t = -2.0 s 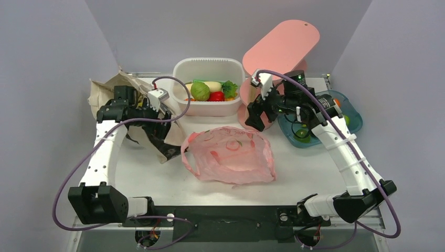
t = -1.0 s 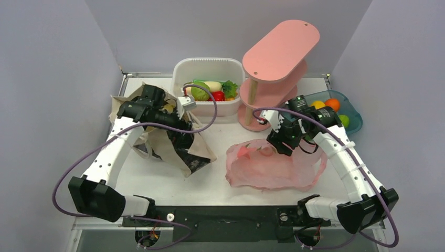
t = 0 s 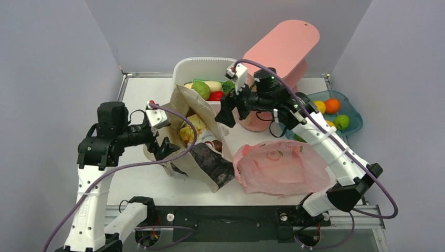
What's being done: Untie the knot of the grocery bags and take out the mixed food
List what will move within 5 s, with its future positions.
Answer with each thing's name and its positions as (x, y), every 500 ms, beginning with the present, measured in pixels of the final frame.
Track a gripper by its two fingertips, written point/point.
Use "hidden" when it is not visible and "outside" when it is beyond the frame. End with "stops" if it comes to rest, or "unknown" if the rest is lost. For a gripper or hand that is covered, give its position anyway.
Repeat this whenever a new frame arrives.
beige canvas tote bag: (191, 141) (192, 146) (190, 150) (188, 152) (189, 150) (190, 149) (190, 149) (191, 147) (194, 142) stops
brown cassava chips bag: (199, 136) (196, 141) (195, 144) (195, 144) (195, 143) (194, 143) (193, 143) (196, 141) (198, 140) (193, 137) (188, 128)
robot's left gripper: (170, 124)/(180, 146) (188, 160)/(187, 184) (193, 155)/(191, 181) (187, 131)/(181, 153) (199, 148)/(189, 165) (188, 147)/(186, 156) (187, 140)/(181, 161) (192, 139)/(185, 159) (195, 135)/(189, 155) (191, 136)/(191, 143) (184, 123)/(186, 133)
robot's right gripper: (215, 119)/(227, 105) (209, 134)/(216, 124) (212, 140)/(213, 138) (214, 140)/(214, 138) (215, 139)/(216, 137) (218, 134)/(219, 132) (218, 135)/(218, 133) (217, 135)/(218, 133) (218, 131)/(218, 129) (219, 128)/(220, 126) (214, 126)/(218, 115)

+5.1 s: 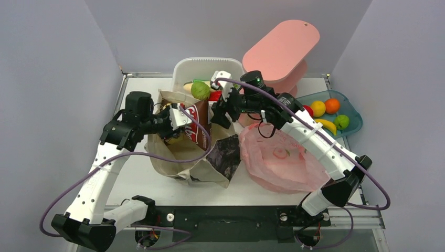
brown cassava chips bag: (186, 123) (191, 104) (199, 100) (204, 95) (220, 83) (255, 59) (325, 52) (351, 78) (327, 83) (310, 73) (296, 73)
robot's left gripper: (182, 119)/(185, 129) (184, 104)/(189, 113) (192, 98)/(197, 109) (192, 93)/(197, 103) (190, 81)/(205, 105) (184, 62)/(203, 88) (190, 66)/(207, 93) (194, 65)/(211, 90) (193, 67)/(211, 90) (189, 70)/(207, 94) (189, 74)/(205, 98)
robot's right gripper: (212, 120)/(219, 105) (212, 106)/(224, 88) (202, 101)/(217, 85) (202, 96)/(214, 85) (217, 83)/(220, 81) (268, 56)/(271, 55) (344, 56)/(346, 57) (368, 81)/(369, 85) (334, 82)/(334, 86) (320, 71)/(320, 74) (305, 69)/(306, 72)

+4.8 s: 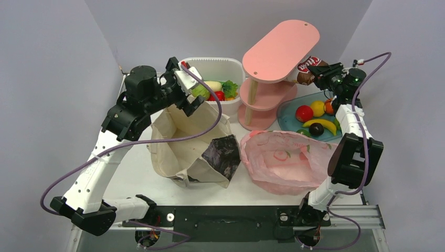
beige canvas tote bag: (193, 145) (193, 145) (193, 145) (193, 144) (194, 143) (191, 156) (190, 159) (191, 158) (189, 167) (189, 163) (191, 161)
robot's left gripper: (190, 73)/(206, 97) (189, 76)/(204, 100) (191, 94)/(203, 118) (176, 102)/(190, 122) (190, 144)/(189, 170) (217, 165)/(209, 189) (214, 163)/(208, 188) (211, 166)/(204, 191) (221, 174)/(211, 196) (210, 155)/(211, 179) (199, 152)/(205, 176)
robot's right gripper: (308, 68)/(308, 71) (304, 73)/(306, 83) (320, 79)/(325, 92) (300, 91)/(312, 97) (239, 111)/(251, 101) (215, 134)/(224, 120) (211, 126)/(220, 109) (216, 140)/(218, 137) (212, 135)/(212, 132) (219, 135)/(220, 133) (220, 130)/(221, 128)

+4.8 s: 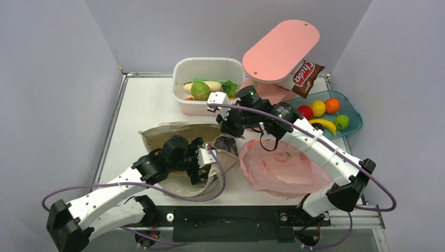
beige canvas tote bag: (190, 159) (193, 163) (197, 165) (200, 161) (197, 161) (194, 162) (193, 161) (193, 153) (193, 148) (193, 142) (193, 138)
green glass bottle: (207, 161) (211, 159) (215, 157) (214, 154) (210, 152) (200, 152) (191, 150) (188, 148) stops
robot's left gripper: (205, 152)/(210, 175) (197, 152)/(204, 175) (203, 153)/(212, 172) (198, 158)/(204, 172) (192, 163)/(193, 166) (189, 156)/(190, 160) (194, 147)/(195, 152) (188, 137)/(189, 141) (183, 124)/(190, 135) (175, 106)/(186, 116) (173, 107)/(184, 113)
robot's right gripper: (221, 131)/(222, 129) (220, 130)/(221, 128) (219, 134)/(220, 132) (220, 135)/(221, 132) (221, 134)/(222, 132) (224, 127)/(225, 125) (224, 126)/(225, 124) (219, 117)/(220, 116) (217, 116)/(218, 115) (214, 108)/(224, 94) (195, 130)/(198, 118)

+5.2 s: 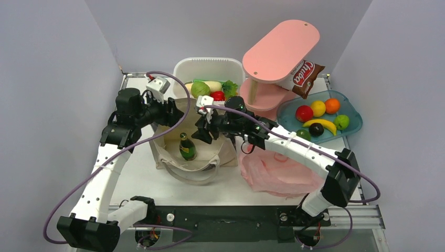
green glass bottle: (186, 148) (186, 148) (186, 148) (186, 148) (187, 147) (187, 147) (187, 147) (187, 147) (187, 146) (186, 142) (201, 124)
robot's right gripper: (192, 136)/(195, 125) (185, 140)/(188, 126) (181, 137)/(186, 118) (187, 148)/(192, 132) (185, 139)/(190, 125) (180, 139)/(184, 125) (179, 141)/(182, 131) (179, 140)/(181, 134) (180, 139)/(182, 133) (179, 130)/(182, 125) (191, 109)/(195, 104)

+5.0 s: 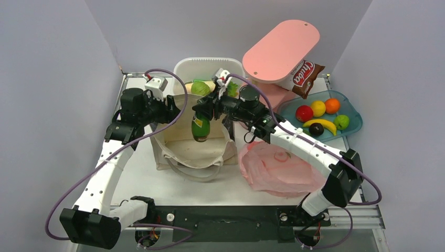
pink plastic bag: (290, 168) (290, 168) (290, 168) (291, 168) (291, 167) (292, 167) (292, 169) (292, 173) (292, 177) stops
green glass bottle: (202, 123) (210, 97) (233, 67) (255, 36) (270, 33) (280, 32) stops
robot's left gripper: (169, 108)/(180, 111) (169, 107)/(181, 110) (170, 107)/(182, 111) (171, 107)/(182, 111) (171, 108)/(182, 111) (171, 107)/(183, 112) (174, 107)/(185, 114) (190, 97)/(198, 112) (214, 110)/(218, 127) stops
robot's right gripper: (192, 107)/(196, 102) (204, 76)/(209, 71) (225, 33)/(231, 29) (254, 6)/(261, 3) (275, 4)/(283, 2) (273, 1)/outside outside (281, 78)/(299, 66) (290, 137)/(298, 128) (293, 176)/(293, 165) (285, 152)/(287, 139)

